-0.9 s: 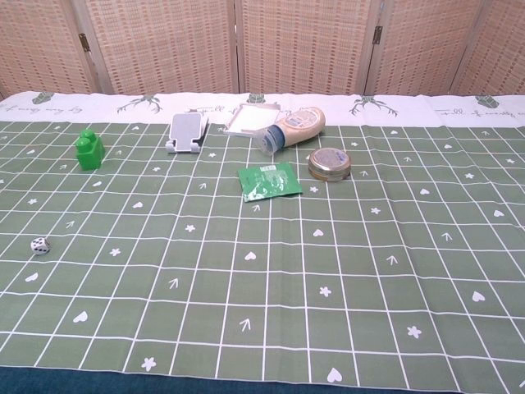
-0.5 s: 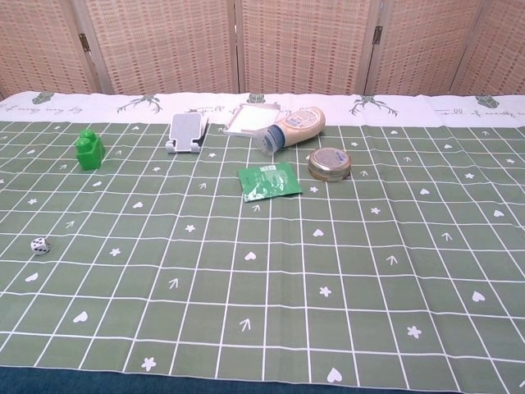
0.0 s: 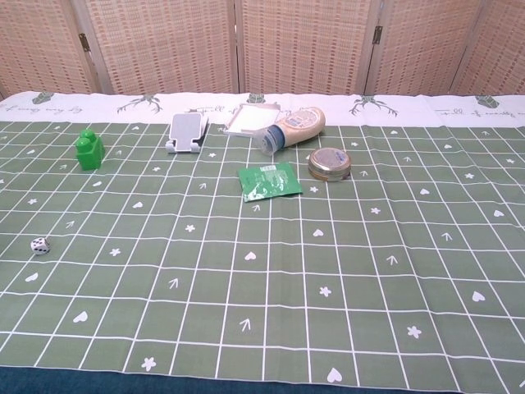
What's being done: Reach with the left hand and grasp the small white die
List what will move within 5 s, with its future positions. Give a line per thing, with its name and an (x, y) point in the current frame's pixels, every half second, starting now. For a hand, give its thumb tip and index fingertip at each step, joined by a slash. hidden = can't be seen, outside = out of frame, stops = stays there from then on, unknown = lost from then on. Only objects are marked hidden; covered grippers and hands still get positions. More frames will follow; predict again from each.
small white die: (40, 245) (40, 245) (40, 245) (40, 245) (39, 243) (39, 238) (40, 236) (41, 234) (59, 222) (130, 190) (238, 194)
left robot hand: outside (6, 216)/(39, 169) (31, 246)/(65, 206) (41, 252)/(64, 219) (44, 251)/(59, 224) (41, 244)/(51, 223) (39, 243)/(44, 228) (39, 241)/(42, 226) (59, 231)/(61, 214) (87, 135)/(92, 82) (73, 106)/(89, 30)

